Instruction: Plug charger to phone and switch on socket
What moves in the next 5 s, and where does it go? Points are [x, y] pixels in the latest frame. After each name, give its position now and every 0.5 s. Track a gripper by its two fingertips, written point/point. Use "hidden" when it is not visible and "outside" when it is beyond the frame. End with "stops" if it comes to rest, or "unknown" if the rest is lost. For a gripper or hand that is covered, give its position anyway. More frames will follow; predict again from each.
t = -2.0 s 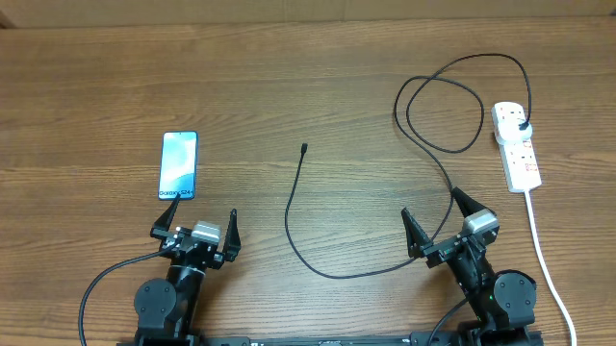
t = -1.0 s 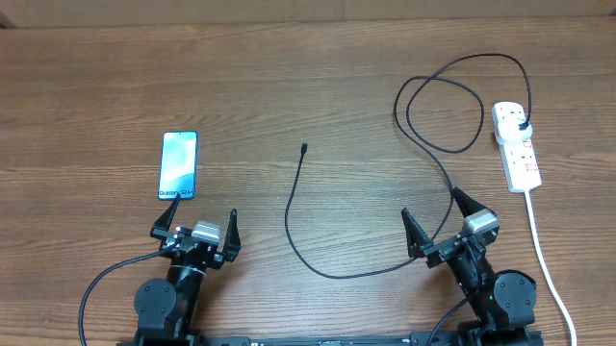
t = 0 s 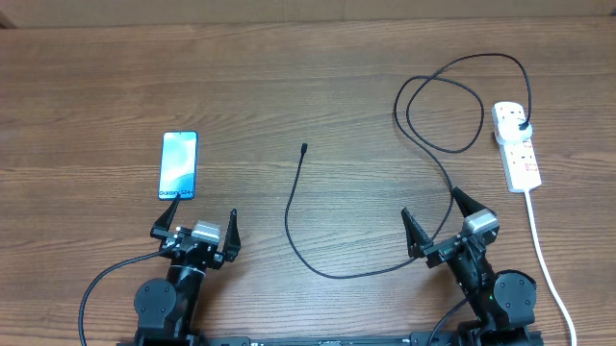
left gripper: [179, 194]/[234, 210] [179, 194]/[234, 210] [179, 194]/[234, 210] [179, 194]/[234, 210] [179, 194]/[234, 210] [179, 194]/[234, 210] [179, 194]/[234, 210] [179, 194]/[234, 210] [179, 194]/[234, 209] [177, 192]/[233, 207] [169, 179]/[231, 190]

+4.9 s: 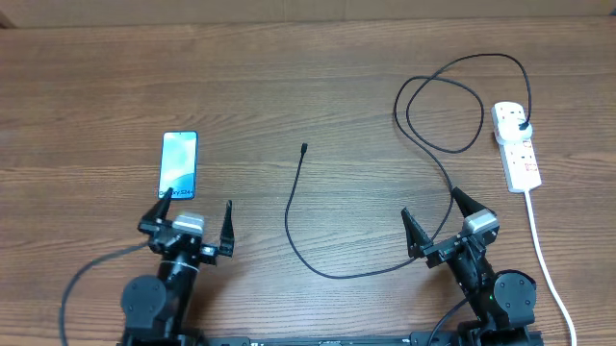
blue-screen Galaxy smartphone: [178, 165] [178, 165] [178, 165] [178, 165] [178, 165] [181, 170] [183, 175] [217, 169] [254, 172] [262, 171] [259, 170]
left gripper: [171, 187]/[230, 200] [162, 144]/[236, 149] [160, 147]/[223, 151] [158, 151]/[211, 152] [157, 154]/[198, 154] [160, 157]/[200, 156] [163, 161]/[202, 158] [194, 166]/[228, 147] [231, 174]/[263, 147] [238, 176]/[266, 145] [234, 176]/[261, 144]
right gripper: [404, 209]/[454, 188] [404, 209]/[454, 188] [404, 209]/[454, 188] [404, 209]/[454, 188] [404, 209]/[454, 188] [404, 209]/[454, 188] [404, 209]/[454, 188] [404, 209]/[454, 188] [404, 209]/[454, 188] [399, 213]/[442, 194] [386, 209]/[419, 192]

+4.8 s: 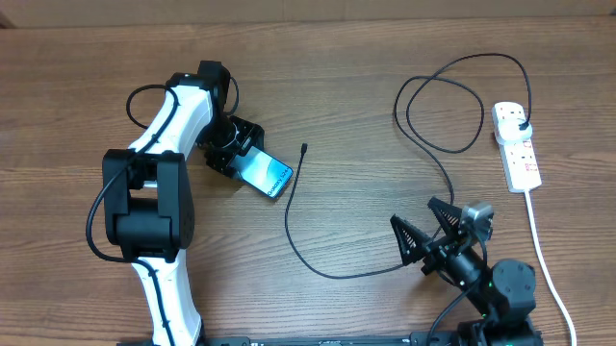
blue-screen Galaxy smartphone: [261, 170] [254, 169] [248, 168] [243, 167] [239, 166] [250, 158] [263, 146] [269, 141] [269, 141] [273, 147] [281, 156]
left gripper: [237, 176]/[263, 144] [230, 176]/[256, 144] [223, 176]/[250, 143] [218, 176]/[244, 143] [216, 176]/[240, 142] [230, 171]/[251, 137] [250, 163]/[264, 124] [258, 160]/[269, 119] [258, 160]/[269, 119] [262, 164]/[274, 125] [270, 172]/[285, 134]
right gripper: [393, 217]/[431, 199] [372, 192]/[395, 179] [351, 166]/[359, 159] [334, 150]/[336, 146] [318, 141]/[320, 137] [311, 145]/[313, 141] [313, 148]/[315, 144] [315, 150]/[317, 146] [332, 149]/[334, 145] [327, 148]/[329, 144] [306, 152]/[307, 146]

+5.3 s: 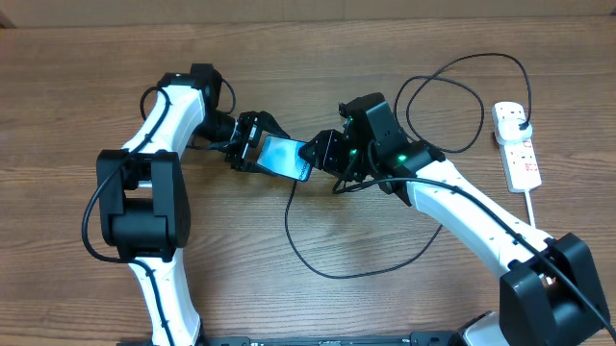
blue-screen Galaxy smartphone: [285, 158] [292, 160] [294, 157] [325, 128] [339, 84] [327, 71] [325, 72] [324, 73] [319, 74] [296, 77] [239, 87]
left gripper: [274, 174]/[290, 136] [281, 175]/[297, 137] [283, 178]/[300, 134] [290, 149]/[308, 112] [301, 114]/[319, 79] [318, 92]/[332, 57] [314, 87]/[329, 60] [311, 83]/[326, 62] [308, 80]/[323, 64] [289, 80]/[301, 67] [237, 84]/[244, 75]
right gripper: [300, 157]/[300, 150] [304, 161]/[303, 155] [307, 159]/[306, 152] [339, 133]/[337, 127] [353, 96]/[351, 88] [340, 86]/[337, 77] [339, 89]/[336, 78] [338, 93]/[334, 80] [336, 103]/[334, 84] [333, 117]/[333, 97] [331, 135]/[331, 127]

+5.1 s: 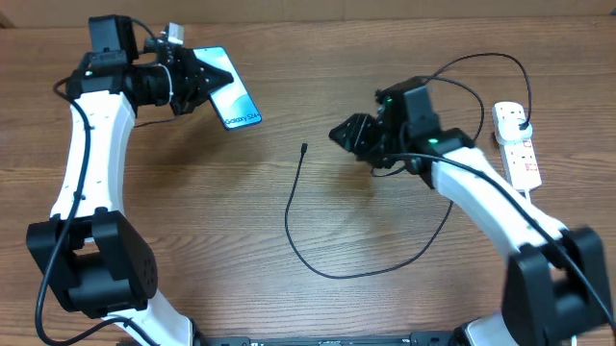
blue-screen Galaxy smartphone: [227, 88] [227, 91] [227, 92] [228, 93] [229, 88] [235, 76] [256, 70] [262, 72] [263, 73] [263, 74] [268, 75]
black charger cable plug: [304, 149] [304, 149] [304, 149] [305, 148] [309, 138] [308, 126] [273, 140] [273, 134] [273, 132] stops
left gripper: [227, 85]/[233, 77] [228, 87]/[234, 81] [228, 88]/[234, 81] [229, 89]/[234, 83] [232, 83]/[237, 77] [243, 68]/[245, 63] [264, 62]/[267, 56] [270, 63]/[273, 57] [271, 64]/[274, 59] [273, 65]/[276, 60] [277, 66]/[280, 61]
right gripper: [331, 138]/[330, 133] [300, 155]/[300, 149] [293, 163]/[292, 156] [294, 160]/[293, 154] [303, 155]/[302, 150] [304, 149]/[303, 145] [270, 166]/[270, 162] [270, 160]/[270, 156] [269, 158]/[269, 154] stops

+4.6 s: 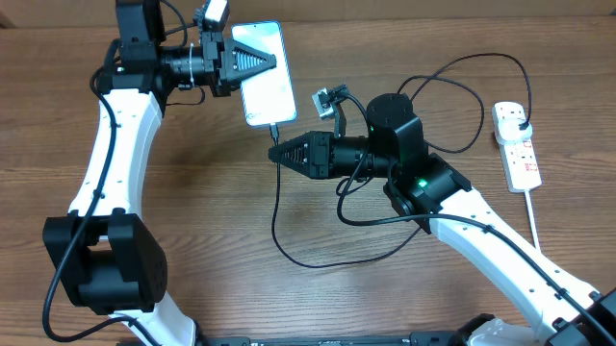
blue-screen Galaxy smartphone: [264, 74] [269, 75] [274, 76] [276, 76] [276, 77] [272, 85] [269, 108] [281, 138] [289, 154] [290, 160] [289, 161]
black charger cable plug: [274, 132] [279, 132] [283, 132] [285, 133] [284, 135] [282, 142] [278, 161] [282, 186] [288, 197] [289, 202] [289, 204]
left gripper: [273, 65]/[276, 61] [278, 66]/[281, 61] [283, 67]/[286, 62] [285, 67]/[288, 62] [286, 69]/[289, 64] [282, 78]/[285, 72] [276, 103]/[280, 98] [286, 136]/[292, 131] [292, 152]/[300, 149] [290, 156]/[300, 154] [289, 158]/[298, 157]
right gripper: [269, 156]/[269, 152] [272, 154]/[272, 150] [276, 152]/[276, 148] [278, 151]/[278, 147] [279, 147]/[279, 144] [287, 145]/[287, 141] [309, 150]/[309, 146] [333, 158]/[333, 154] [338, 165]/[338, 161] [340, 167]/[340, 163] [341, 170]/[341, 166]

